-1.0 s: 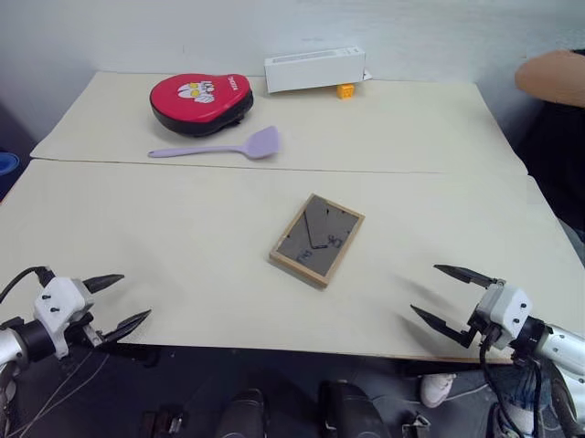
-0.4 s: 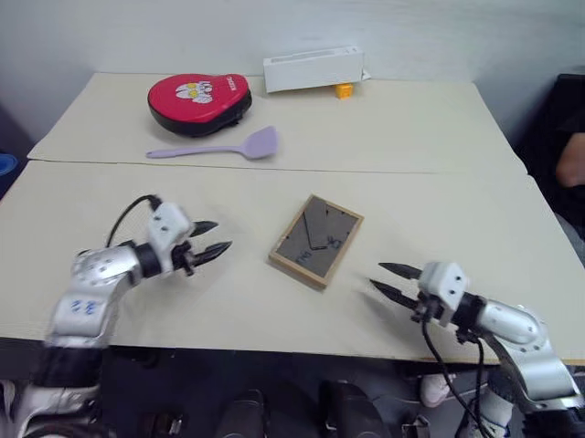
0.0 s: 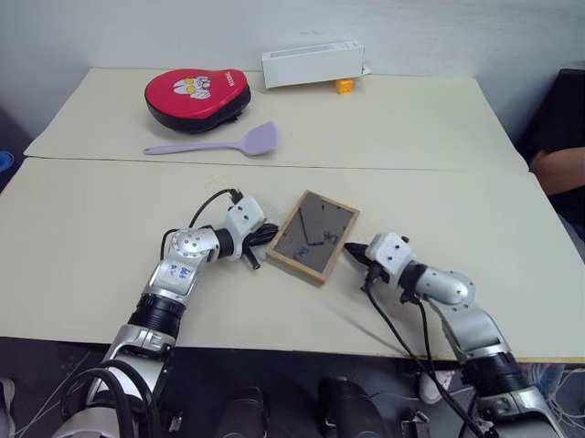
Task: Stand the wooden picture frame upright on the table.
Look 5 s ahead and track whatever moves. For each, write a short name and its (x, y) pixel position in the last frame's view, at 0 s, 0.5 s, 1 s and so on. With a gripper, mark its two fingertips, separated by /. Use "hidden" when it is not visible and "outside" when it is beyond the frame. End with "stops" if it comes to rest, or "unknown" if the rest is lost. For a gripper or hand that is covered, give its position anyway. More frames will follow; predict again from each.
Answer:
wooden picture frame: (313, 236) (308, 245) (314, 247) (310, 245) (308, 244) (295, 229) (298, 229) (294, 229) (292, 228) (287, 238) (292, 239)
left gripper: (279, 227)/(277, 233) (264, 244)/(268, 251) (263, 256)/(261, 258) (302, 255)/(294, 269) (302, 266)/(297, 271) (283, 267)/(279, 269) (286, 267)/(282, 270) (283, 268)/(279, 270) (281, 266)/(276, 269) (273, 267)/(269, 272) (280, 260)/(273, 271)
right gripper: (344, 245)/(345, 247) (341, 248)/(342, 251) (346, 262)/(347, 265) (339, 266)/(340, 268) (347, 266)/(348, 269) (320, 217)/(311, 258) (290, 224)/(286, 266) (303, 214)/(295, 251) (323, 235)/(319, 282) (340, 206)/(336, 250) (324, 212)/(324, 238)

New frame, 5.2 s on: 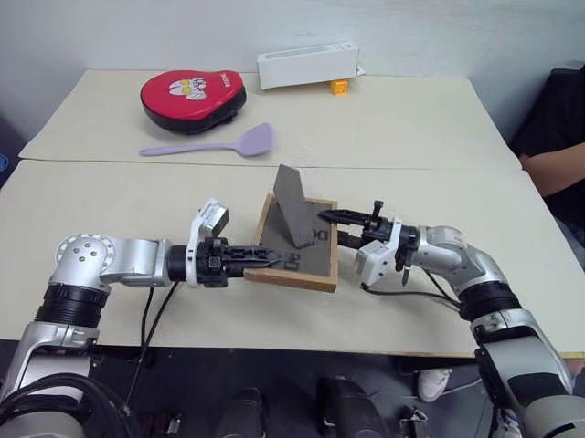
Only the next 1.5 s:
wooden picture frame: (294, 239) (311, 213) (350, 176) (350, 187)
left gripper: (282, 257)/(275, 271) (215, 219)/(213, 235) (208, 220)/(225, 261) (218, 228)/(233, 270)
right gripper: (317, 214)/(319, 233) (330, 210)/(334, 223) (342, 219)/(351, 212) (340, 233)/(352, 220)

